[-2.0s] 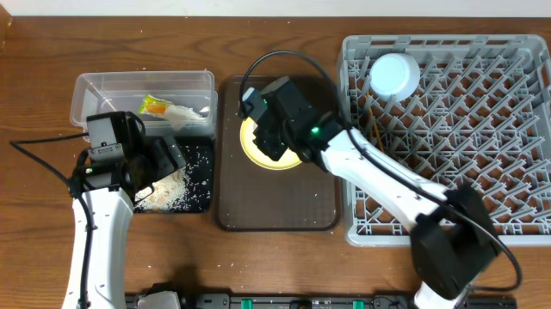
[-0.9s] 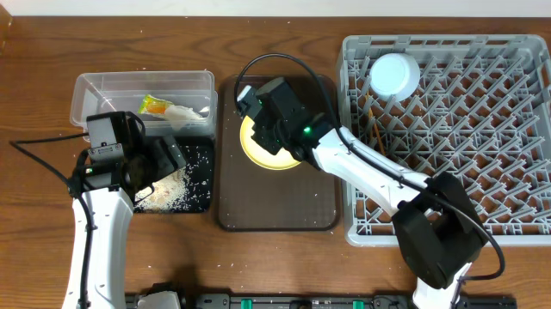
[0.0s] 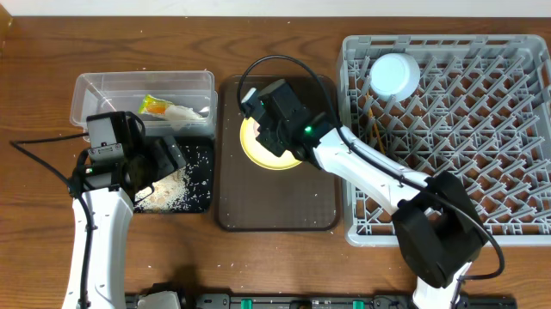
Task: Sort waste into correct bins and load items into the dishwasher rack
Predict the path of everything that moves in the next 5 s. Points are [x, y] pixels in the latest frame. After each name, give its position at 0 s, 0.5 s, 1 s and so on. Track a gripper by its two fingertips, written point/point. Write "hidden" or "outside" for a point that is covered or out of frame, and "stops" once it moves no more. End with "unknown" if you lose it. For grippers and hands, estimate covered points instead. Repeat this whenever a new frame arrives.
white cup: hidden hidden hidden [341, 87] [337, 95] [339, 102] [347, 100] [352, 101] [353, 102] [356, 108] [366, 121]
robot's right gripper: [266, 128]/[270, 123] [272, 132]/[273, 131] [272, 127]/[272, 127] [337, 94]/[337, 94] [336, 98]/[336, 98] [340, 106]/[340, 106] [350, 108]/[350, 108] [357, 115]/[357, 115] [358, 117]/[358, 117] [356, 123]/[356, 123] [362, 140]/[362, 140]

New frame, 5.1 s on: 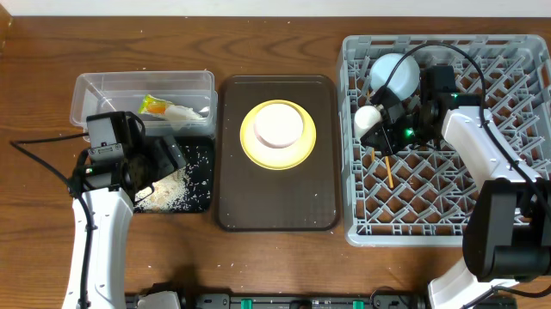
pink bowl: [278, 125] [278, 125] [278, 125] [278, 125] [278, 125] [281, 127] [281, 128] [280, 128] [280, 127] [284, 124] [345, 95]
robot's right gripper: [363, 141]/[363, 141] [364, 122]/[364, 122] [294, 132]/[303, 122] [277, 133]/[288, 122] [293, 123]/[305, 116] [298, 118]/[302, 116] [290, 123]/[298, 118] [260, 153]/[269, 142] [269, 155]/[274, 148] [270, 151]/[270, 151] [339, 81]/[339, 81]

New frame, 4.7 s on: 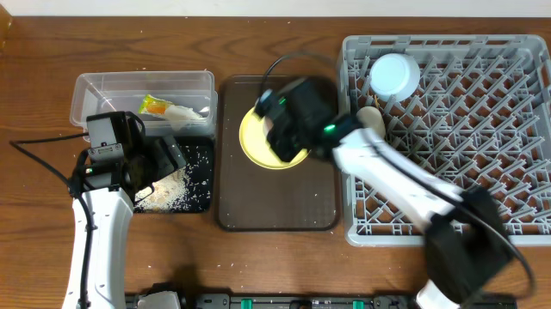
pink bowl: [286, 123] [385, 76] [433, 82] [440, 91] [444, 99] stops
yellow plate: [277, 135] [277, 135] [277, 135] [277, 135] [277, 135] [277, 135] [277, 135] [277, 135] [277, 135] [274, 141] [271, 147]
robot's right gripper: [272, 131]/[272, 131] [391, 75]/[391, 75] [439, 77]/[439, 77] [446, 85]/[446, 85] [469, 89]/[469, 95] [490, 85]/[501, 97] [424, 77]/[443, 79] [301, 118]/[306, 115] [265, 162]/[267, 161] [251, 178]/[254, 175] [247, 174]/[254, 168]

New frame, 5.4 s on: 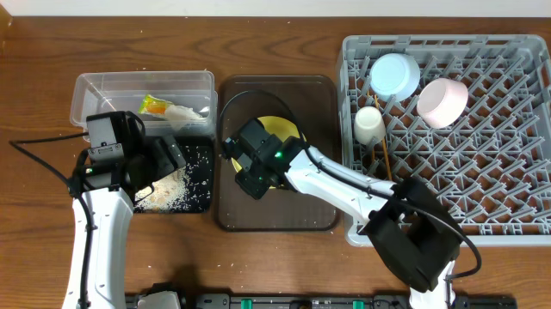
yellow plate: [269, 152] [270, 152] [275, 157] [318, 115] [398, 95] [420, 103] [408, 109] [403, 118] [406, 120] stops
robot's right gripper: [244, 184]/[252, 175] [249, 183]/[257, 174] [254, 183]/[254, 183] [275, 139]/[275, 139] [414, 98]/[414, 98] [411, 101]/[411, 101] [402, 105]/[402, 105] [398, 115]/[398, 115] [402, 115]/[402, 115] [417, 112]/[418, 112] [414, 110]/[423, 111]

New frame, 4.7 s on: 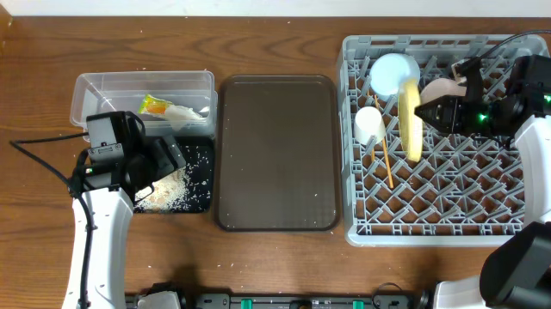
robot's right gripper: [416, 111]/[421, 112] [414, 108]/[424, 109] [428, 101]/[451, 105] [427, 91]/[464, 97] [428, 91]/[464, 97] [428, 91]/[465, 97] [431, 97]/[472, 100] [409, 180]/[454, 180] [420, 224]/[468, 228] [431, 207]/[481, 212] [441, 161]/[495, 166]

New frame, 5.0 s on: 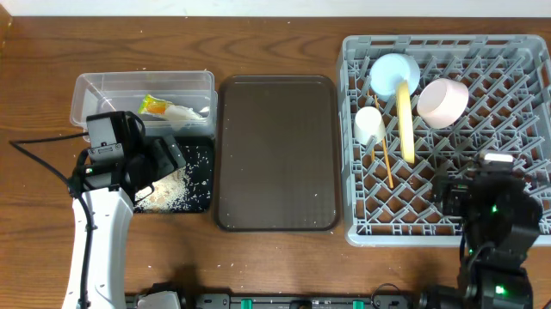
robot's left gripper: [144, 169]/[180, 151] [144, 169]/[180, 151] [144, 169]/[180, 151] [144, 169]/[180, 151] [144, 169]/[180, 151] [144, 169]/[180, 151] [144, 169]/[180, 151] [144, 169]/[180, 151] [144, 169]/[180, 151] [144, 180]/[181, 163] [156, 215]/[192, 200]
robot's right gripper: [441, 161]/[495, 166] [418, 159]/[471, 155] [405, 170]/[455, 163] [404, 172]/[455, 167] [413, 173]/[463, 176] stops

